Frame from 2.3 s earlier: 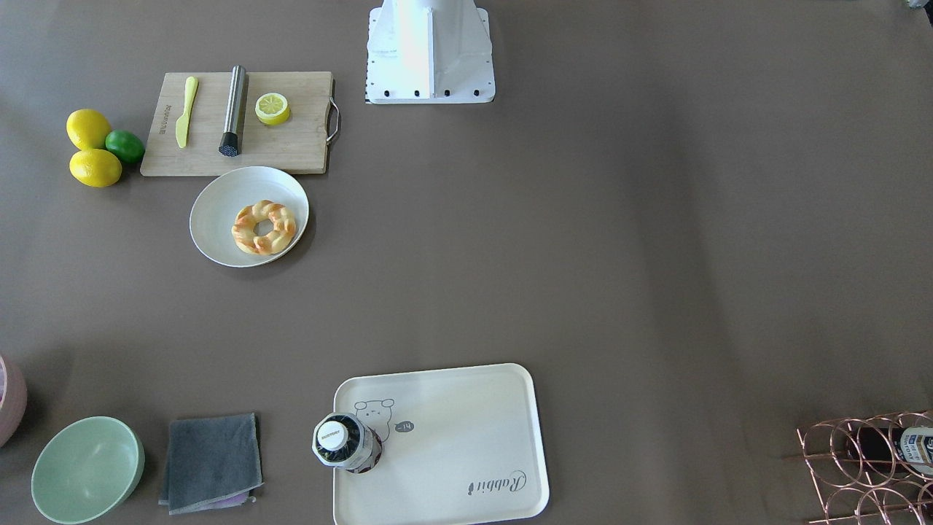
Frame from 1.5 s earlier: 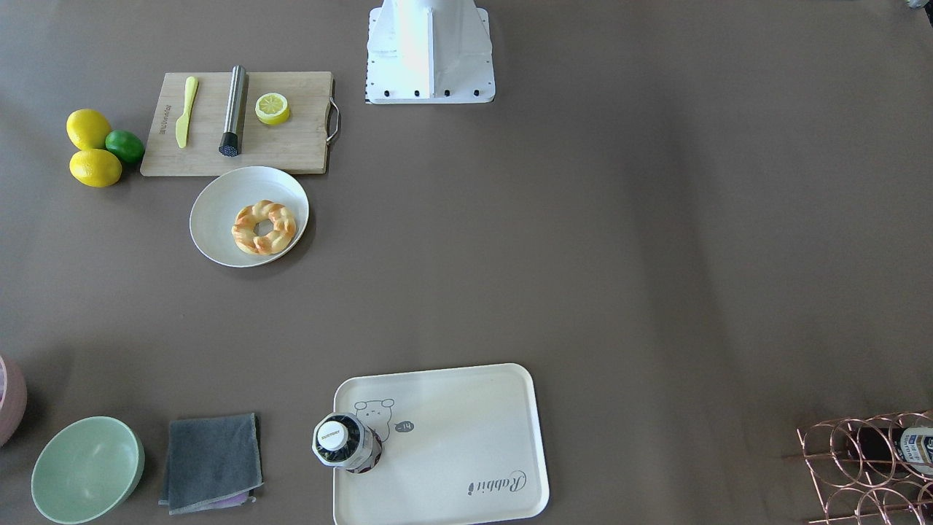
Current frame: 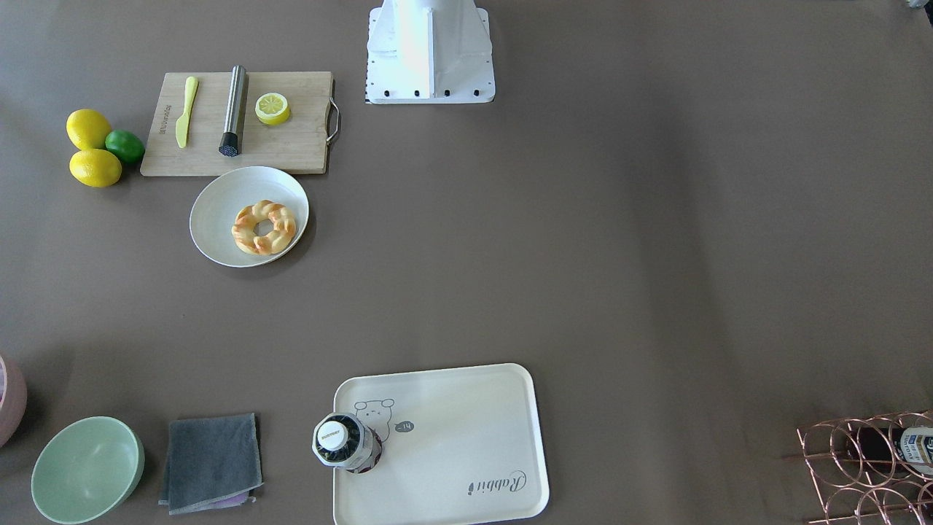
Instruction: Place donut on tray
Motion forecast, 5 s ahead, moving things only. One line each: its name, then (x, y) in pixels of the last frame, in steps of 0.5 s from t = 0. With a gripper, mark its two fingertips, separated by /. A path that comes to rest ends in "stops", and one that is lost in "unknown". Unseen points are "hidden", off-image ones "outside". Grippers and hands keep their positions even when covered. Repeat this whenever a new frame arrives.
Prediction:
white round plate: (249, 216) (249, 216) (249, 216) (249, 216) (249, 216) (249, 216) (249, 216) (255, 214) (264, 212) (272, 210) (352, 204)
golden twisted donut: (264, 227) (264, 227) (264, 227) (264, 227) (264, 227) (264, 227) (264, 227) (269, 226) (278, 224) (287, 222) (365, 215)
robot's right gripper: outside outside outside (82, 237)/(20, 251) (198, 238)/(147, 249) (191, 226)/(151, 233) (208, 220)/(173, 224) (214, 218)/(183, 221) (205, 217)/(204, 217) (220, 211)/(219, 211) (285, 207)/(283, 207)

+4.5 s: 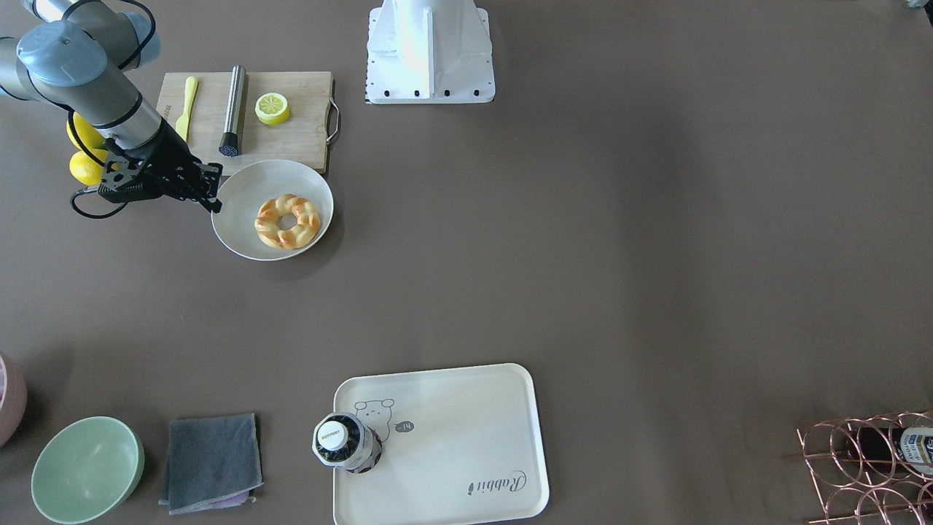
white round plate: (273, 210) (355, 203) (466, 194) (590, 184) (653, 183) (663, 189) (673, 196) stops
golden twisted donut: (287, 222) (368, 215) (475, 207) (595, 198) (655, 197) (665, 204) (674, 210) stops
robot's left gripper: outside outside outside (915, 220)/(863, 206) (852, 220)/(803, 206) (797, 214)/(752, 201) (778, 202)/(741, 188) (735, 187)/(722, 182) (730, 188)/(726, 187) (735, 190)/(726, 187) (740, 192)/(722, 185)
robot's right gripper: (221, 210)/(220, 210) (288, 207)/(287, 207) (421, 183)/(420, 183) (546, 165)/(545, 165) (609, 167)/(608, 167) (611, 175)/(609, 175) stops

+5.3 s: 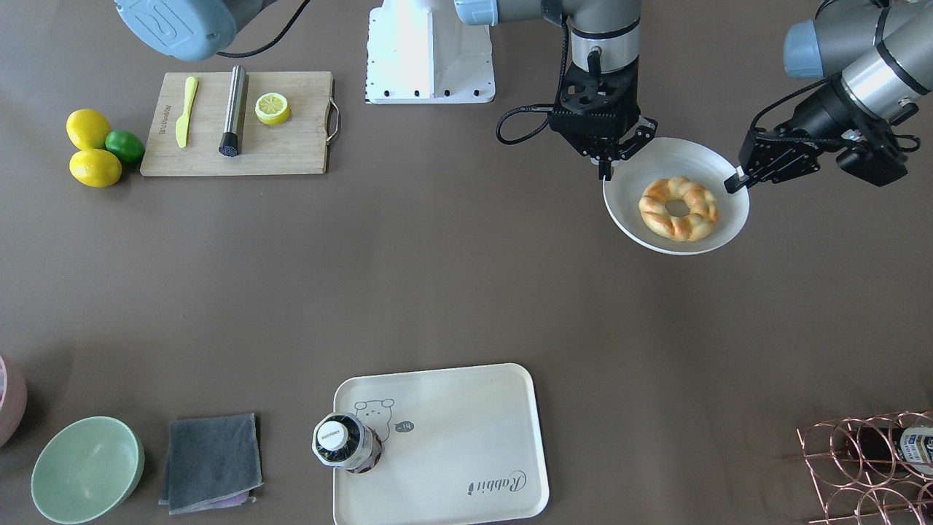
white round plate: (676, 195) (675, 197) (673, 213) (665, 255) (650, 330) (603, 369) (545, 396) (487, 424) (476, 436) (475, 445) (474, 452)
golden twisted donut: (678, 209) (677, 209) (674, 225) (668, 267) (655, 340) (609, 378) (552, 405) (496, 431) (484, 443) (482, 452) (481, 459)
robot's left gripper: (734, 191)/(728, 189) (733, 191)/(732, 190) (734, 196)/(732, 196) (724, 234)/(722, 234) (696, 297)/(695, 298) (642, 362)/(640, 363) (546, 364)/(545, 365) (509, 368)/(508, 370) (517, 396)/(516, 397) (512, 376)/(497, 392) (619, 335)/(586, 359)
robot's right gripper: (607, 176)/(605, 176) (608, 176)/(606, 175) (625, 176)/(580, 173) (601, 168)/(538, 164) (470, 217)/(408, 218) (319, 245)/(255, 255) (135, 264)/(65, 282) outside outside outside outside

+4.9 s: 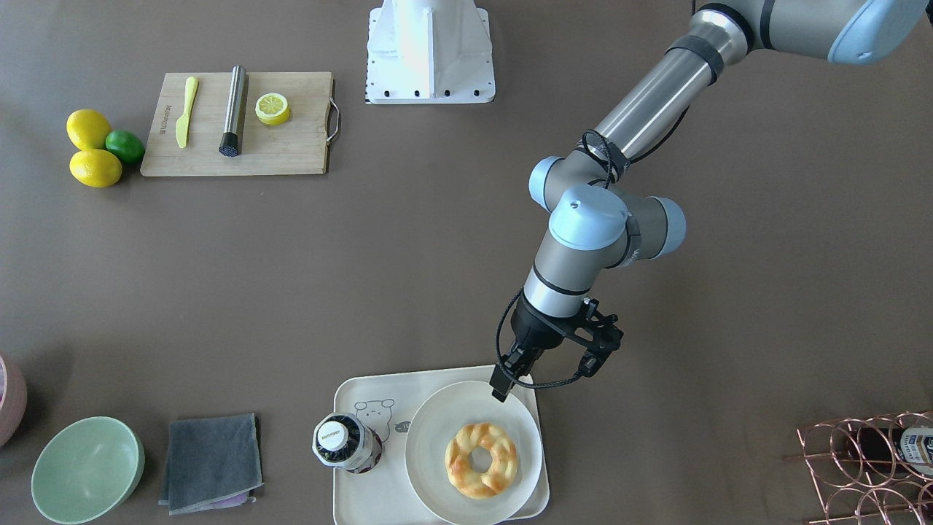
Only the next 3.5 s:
robot's left gripper: (593, 341)/(561, 365) (783, 317)/(742, 329) outside/(932, 281) outside outside outside stops

